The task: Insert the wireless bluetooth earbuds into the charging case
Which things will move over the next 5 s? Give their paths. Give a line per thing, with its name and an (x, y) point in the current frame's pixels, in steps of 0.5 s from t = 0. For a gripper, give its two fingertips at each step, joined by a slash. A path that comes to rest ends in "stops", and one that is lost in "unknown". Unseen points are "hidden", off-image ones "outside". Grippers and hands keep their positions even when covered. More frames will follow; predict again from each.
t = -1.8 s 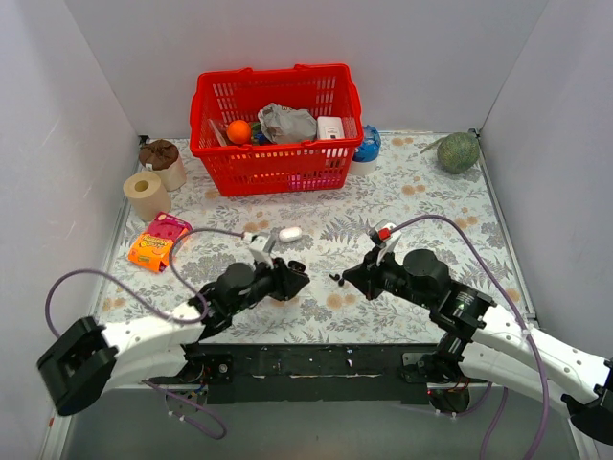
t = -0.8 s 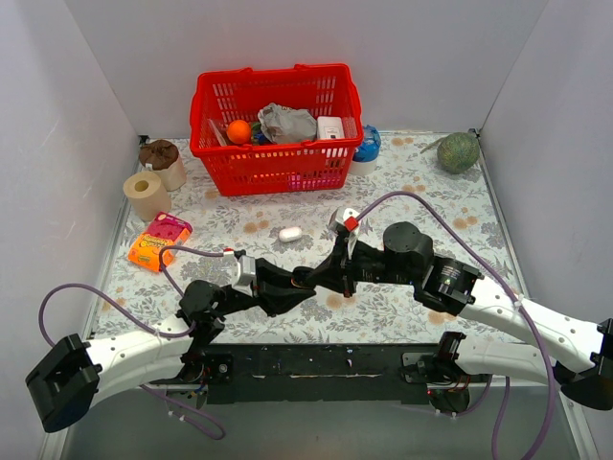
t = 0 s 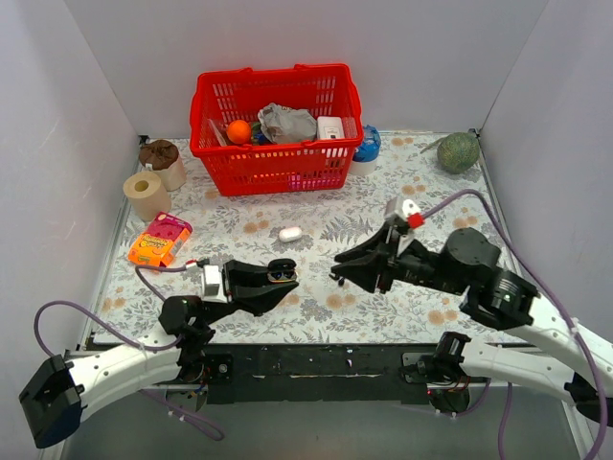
black earbud: (341, 282) (341, 282) (341, 282) (337, 282) (332, 284) (331, 285) (330, 285) (329, 285) (327, 286) hidden hidden
robot's left gripper: (295, 270)/(297, 282) (283, 271)/(286, 283) (286, 274)/(288, 286) (287, 277)/(289, 288) stops
robot's right gripper: (329, 266)/(332, 257) (354, 277)/(356, 275) (353, 284)/(353, 284) (340, 281)/(340, 281) (335, 276)/(335, 276) (340, 268)/(340, 268) (341, 277)/(341, 277) (336, 281)/(336, 281) (332, 290)/(332, 290) (326, 278)/(334, 273) (323, 286)/(332, 280)

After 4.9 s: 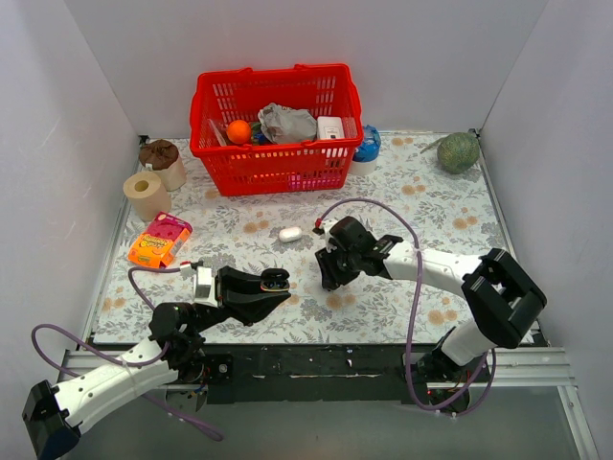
black charging case: (275, 280) (274, 281) (274, 281) (272, 281) (274, 279) (287, 261) (314, 239) (328, 228) (331, 216) stops
robot's left gripper: (288, 281)/(289, 292) (287, 282)/(289, 293) (287, 282)/(289, 293) (286, 282)/(287, 293) (286, 281)/(288, 292) (295, 262)/(298, 273) (329, 238)/(332, 249) (341, 229)/(344, 240) (345, 219)/(347, 230) stops
robot's right gripper: (323, 285)/(333, 279) (322, 287)/(331, 281) (322, 285)/(329, 281) (322, 282)/(324, 281) (322, 254)/(325, 253) (330, 227)/(332, 225) (333, 225)/(334, 221) (340, 223)/(342, 219) (348, 214)/(349, 210) stops

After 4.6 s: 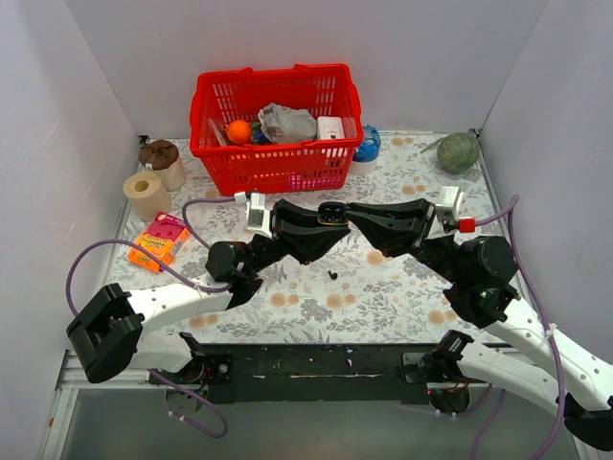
black charging case: (332, 214) (332, 214) (332, 214) (333, 213) (333, 213) (321, 214) (312, 216) (299, 216) (300, 214) (306, 216) (309, 217)
black earbud: hidden hidden hidden (338, 215) (337, 215) (326, 216) (318, 219) (305, 218) (306, 216) (312, 218) (314, 220)
robot's left gripper: (346, 217)/(348, 227) (346, 217)/(348, 227) (347, 218)/(349, 228) (347, 217)/(348, 227) (346, 216)/(348, 225) (336, 216)/(338, 227) (326, 219)/(329, 231) (312, 216)/(315, 228) (313, 210)/(317, 220) (318, 218)/(322, 226) (321, 220)/(325, 228)
robot's right gripper: (347, 208)/(349, 204) (345, 211)/(347, 207) (344, 212)/(346, 208) (342, 216)/(348, 204) (336, 225)/(353, 196) (357, 212)/(371, 190) (343, 206)/(343, 206) (336, 225)/(336, 225) (328, 229)/(328, 229) (328, 223)/(328, 223) (322, 222)/(322, 222)

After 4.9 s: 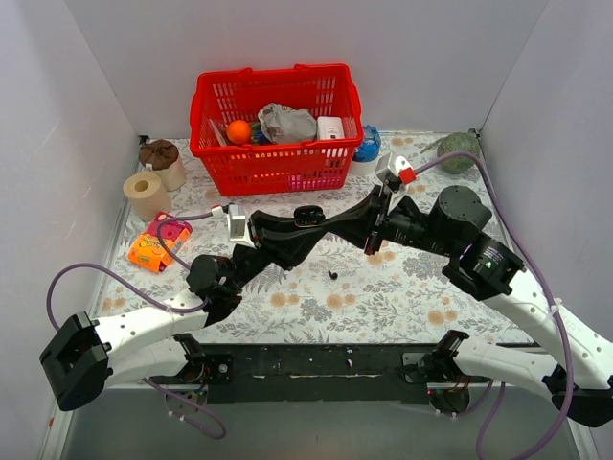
black charging case: (308, 217) (309, 218) (309, 218) (308, 224) (303, 232) (304, 236) (309, 233) (313, 231) (316, 228) (318, 224) (320, 222)
black earbud: (314, 219) (315, 220) (314, 221) (314, 227) (309, 236) (310, 240) (314, 237) (318, 235) (320, 231) (323, 227) (325, 225)
robot's left gripper: (321, 219)/(325, 228) (322, 221)/(326, 229) (322, 222)/(326, 231) (320, 226)/(324, 235) (315, 234)/(318, 246) (317, 238)/(319, 249) (323, 235)/(326, 246) (325, 229)/(328, 240) (327, 224)/(331, 234) (331, 222)/(335, 232) (332, 223)/(335, 233)
robot's right gripper: (322, 223)/(322, 223) (322, 219)/(322, 219) (323, 214)/(323, 214) (334, 205)/(334, 205) (333, 211)/(339, 205) (327, 219)/(332, 212) (324, 225)/(328, 218) (326, 226)/(331, 219) (330, 223)/(335, 216) (331, 227)/(335, 219) (336, 222)/(341, 215)

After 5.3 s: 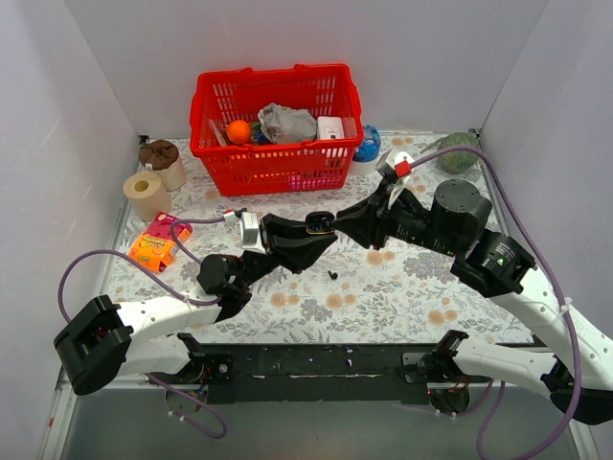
black charging case: (320, 223) (313, 223) (271, 244) (270, 257) (270, 265) (271, 267) stops
black earbud: (325, 226) (319, 227) (277, 248) (276, 261) (276, 269) (277, 271) stops
black earbud: (332, 275) (332, 275) (332, 275) (332, 275) (331, 274) (329, 271) (329, 271) (329, 270) (329, 269) (329, 265) (329, 260)
robot's left gripper: (332, 225)/(336, 235) (326, 225)/(329, 235) (287, 244)/(289, 256) (279, 264)/(280, 275) (284, 266)/(286, 277) (286, 269)/(287, 279) stops
robot's right gripper: (332, 221)/(336, 215) (341, 221)/(347, 213) (335, 258)/(342, 252) (332, 279)/(338, 274) (336, 277)/(336, 277) (336, 268)/(336, 268) (335, 279)/(335, 279) (327, 273)/(327, 273) (333, 272)/(333, 272) (335, 268)/(335, 268) (335, 260)/(335, 260)

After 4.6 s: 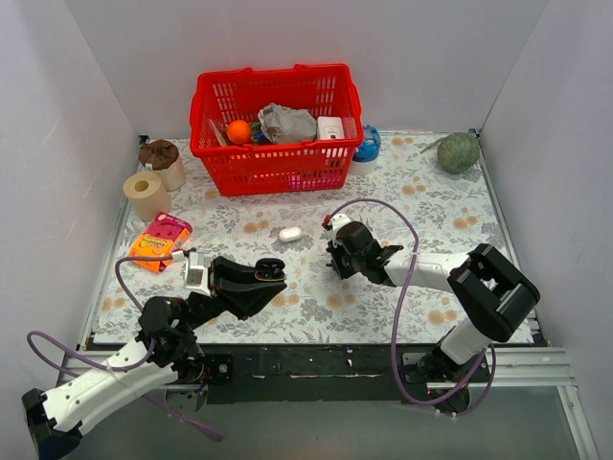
black charging case: (270, 270) (269, 270) (269, 271) (267, 271) (266, 271) (268, 271) (269, 271) (268, 272) (264, 271) (263, 271) (271, 258)
black earbud: (276, 274) (275, 274) (274, 275) (273, 275) (272, 275) (273, 275) (275, 275) (273, 276) (271, 275) (270, 275) (278, 261)
robot's right gripper: (336, 266)/(336, 266) (334, 259)/(334, 259) (340, 262)/(352, 258) (326, 256)/(339, 256) (328, 252)/(335, 251) (335, 256)/(340, 254) (337, 265)/(351, 258) (336, 264)/(349, 263) (333, 261)/(339, 261) (336, 261)/(341, 261) (343, 229)/(348, 228)

